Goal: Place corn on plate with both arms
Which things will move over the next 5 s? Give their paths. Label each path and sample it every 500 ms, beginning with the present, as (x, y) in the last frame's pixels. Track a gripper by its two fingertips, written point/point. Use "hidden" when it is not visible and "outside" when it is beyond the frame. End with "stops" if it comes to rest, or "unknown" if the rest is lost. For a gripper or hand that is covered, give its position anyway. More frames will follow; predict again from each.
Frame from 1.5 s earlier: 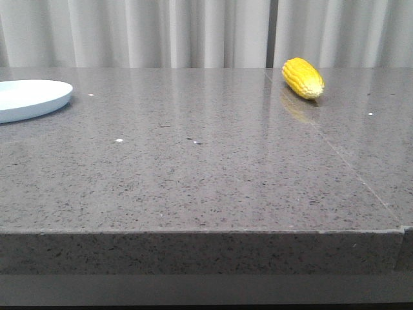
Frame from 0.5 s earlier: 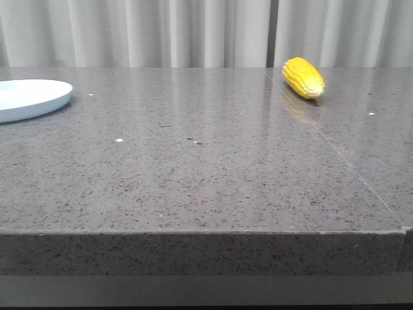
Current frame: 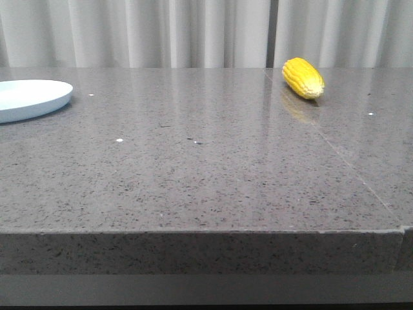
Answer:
light blue plate: (12, 101) (12, 101) (12, 101) (12, 101) (12, 101) (12, 101) (12, 101) (16, 101) (54, 65) (153, 81) (201, 106)
robot's left gripper: outside outside outside outside outside outside outside outside outside (107, 14)/(107, 13) (152, 63)/(152, 63)

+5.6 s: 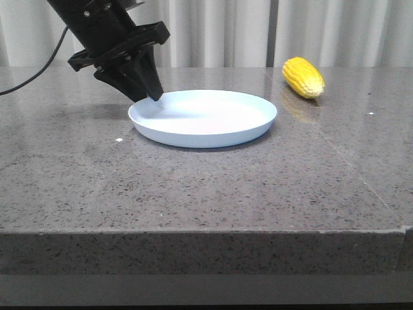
yellow corn cob: (303, 78) (303, 78) (303, 78) (303, 78) (303, 78) (303, 78) (304, 78) (305, 77) (273, 39) (230, 36) (190, 87)
robot's left gripper: (148, 74)/(160, 71) (123, 13)/(143, 11) outside outside outside stops
robot's right gripper: outside outside outside outside outside (356, 2)/(406, 2) (300, 57)/(337, 57) (295, 83)/(316, 83) (298, 5)/(323, 7) (205, 54)/(233, 58) (184, 98)/(212, 101)

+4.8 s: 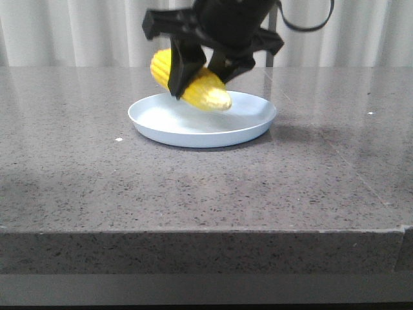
yellow corn cob: (190, 80) (190, 96) stops
robot's right gripper: (182, 93)/(210, 94) (177, 96)/(219, 101) outside outside outside outside outside outside stops

